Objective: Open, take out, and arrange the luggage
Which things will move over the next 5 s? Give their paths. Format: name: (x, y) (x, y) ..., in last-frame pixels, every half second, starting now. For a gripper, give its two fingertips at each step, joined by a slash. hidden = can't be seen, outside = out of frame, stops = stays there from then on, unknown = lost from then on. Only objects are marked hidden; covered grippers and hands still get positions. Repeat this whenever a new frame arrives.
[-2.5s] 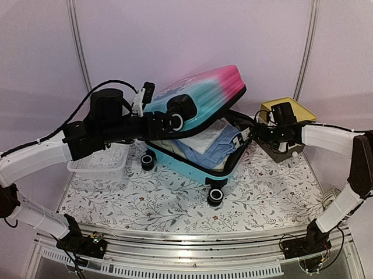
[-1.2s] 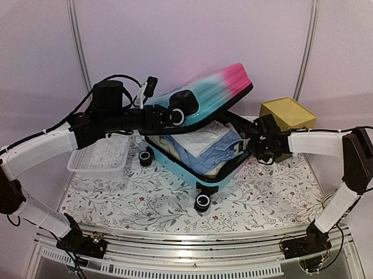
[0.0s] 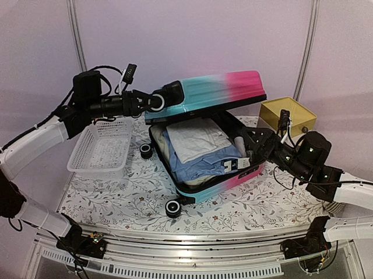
teal and pink suitcase: (205, 137) (205, 136) (205, 135) (205, 133) (203, 132) (202, 128) (202, 127) (208, 123) (211, 121) stops
folded white garment: (196, 139) (196, 139) (196, 139) (196, 139) (196, 139) (196, 139) (196, 139) (202, 136) stops
robot's left gripper: (155, 102)/(158, 100) (153, 98)/(156, 96) (151, 101)/(153, 99) (146, 111)/(149, 109) (129, 148)/(139, 143) (153, 183)/(167, 178) (168, 176)/(181, 169) (166, 159)/(166, 159) (166, 150)/(166, 150) (160, 146)/(161, 146) (160, 146)/(160, 146)
robot's right gripper: (242, 129)/(252, 138) (233, 103)/(236, 112) (242, 89)/(241, 99) (238, 85)/(238, 86) (233, 79)/(233, 80) (226, 66)/(226, 67) (225, 65)/(225, 67) (230, 63)/(230, 64) (236, 54)/(237, 56) (233, 48)/(234, 50) (232, 44)/(233, 46)

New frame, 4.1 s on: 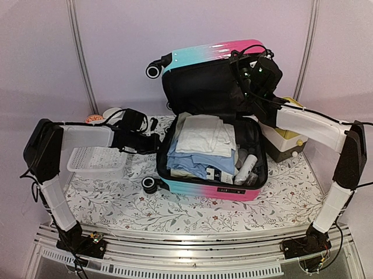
teal and pink suitcase: (211, 121) (211, 120) (209, 119) (207, 120) (209, 119) (204, 116) stops
robot's left gripper: (163, 148)/(163, 148) (160, 146)/(160, 146) (158, 150)/(159, 149) (156, 155)/(157, 155) (157, 151)/(158, 150) (157, 151)/(157, 151) (156, 152)/(157, 151) (147, 147)/(157, 140) (144, 143)/(157, 140) (152, 152)/(163, 151) (159, 153)/(168, 152)
robot's right gripper: (236, 53)/(236, 54) (233, 46)/(234, 48) (230, 45)/(230, 46) (223, 43)/(224, 44) (227, 40)/(228, 41) (234, 46)/(242, 58) (256, 56)/(267, 69) (255, 108)/(269, 116) (254, 152)/(266, 154) (258, 156)/(263, 156) (258, 154)/(259, 154)

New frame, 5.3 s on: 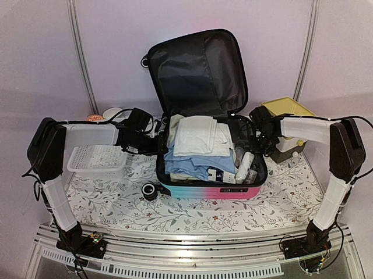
white plastic basket: (103, 149) (103, 149) (103, 149) (103, 149) (107, 149) (112, 149) (116, 149) (119, 149) stops
robot's left gripper: (161, 151)/(167, 151) (160, 148)/(163, 148) (156, 145)/(164, 144) (139, 126)/(155, 124) (111, 140)/(127, 140) (123, 155)/(133, 155) (133, 160)/(144, 160) (138, 159)/(150, 159) (130, 149)/(151, 147) (141, 145)/(156, 144) (147, 148)/(161, 148)
robot's right gripper: (258, 151)/(259, 151) (254, 146)/(255, 146) (247, 139)/(255, 139) (243, 128)/(264, 129) (245, 138)/(265, 139) (245, 138)/(265, 139) (245, 138)/(265, 140) (245, 138)/(265, 140) (246, 138)/(266, 139) (248, 139)/(262, 140) (252, 138)/(264, 139)

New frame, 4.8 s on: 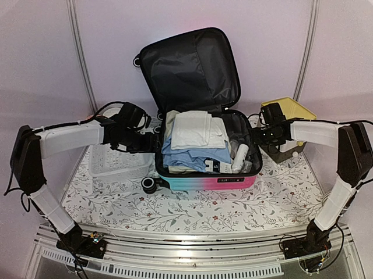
white plastic basket: (121, 149) (121, 149) (121, 149) (118, 150) (110, 152) stops
robot's left gripper: (146, 149)/(161, 148) (143, 149)/(156, 148) (120, 162)/(120, 162) (95, 168)/(96, 167) (79, 167)/(82, 165) (106, 135)/(113, 134) (133, 142)/(154, 140) (146, 144)/(165, 143) (148, 145)/(169, 143) (151, 146)/(171, 145) (152, 148)/(169, 146)

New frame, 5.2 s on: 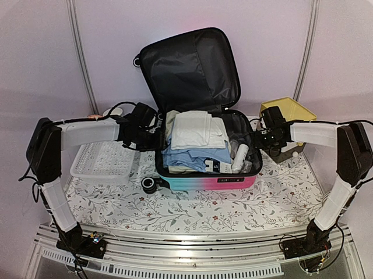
robot's left gripper: (153, 147)/(166, 146) (158, 147)/(159, 147) (158, 145)/(159, 145) (156, 142)/(160, 141) (146, 123)/(157, 122) (167, 132)/(177, 129) (170, 134)/(180, 130) (174, 138)/(182, 134) (173, 138)/(182, 133) (170, 131)/(180, 127) (167, 127)/(178, 124)
robot's right gripper: (253, 144)/(266, 145) (253, 140)/(259, 140) (252, 137)/(253, 137) (248, 132)/(256, 133) (249, 122)/(259, 123) (233, 124)/(241, 128) (222, 129)/(229, 134) (218, 131)/(225, 137) (216, 131)/(222, 137) (217, 132)/(224, 138) (219, 120)/(227, 124)

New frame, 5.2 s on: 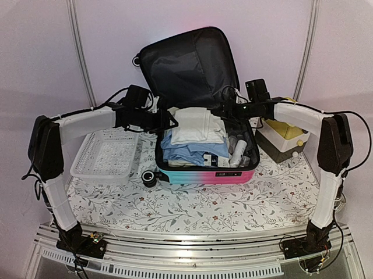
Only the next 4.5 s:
robot's right gripper: (214, 114)/(221, 118) (209, 119)/(217, 124) (213, 117)/(221, 122) (209, 120)/(216, 125) (203, 123)/(209, 128) (201, 121)/(207, 127) (203, 125)/(204, 126) (205, 113)/(205, 113) (211, 116)/(212, 117) (218, 121)/(218, 122)

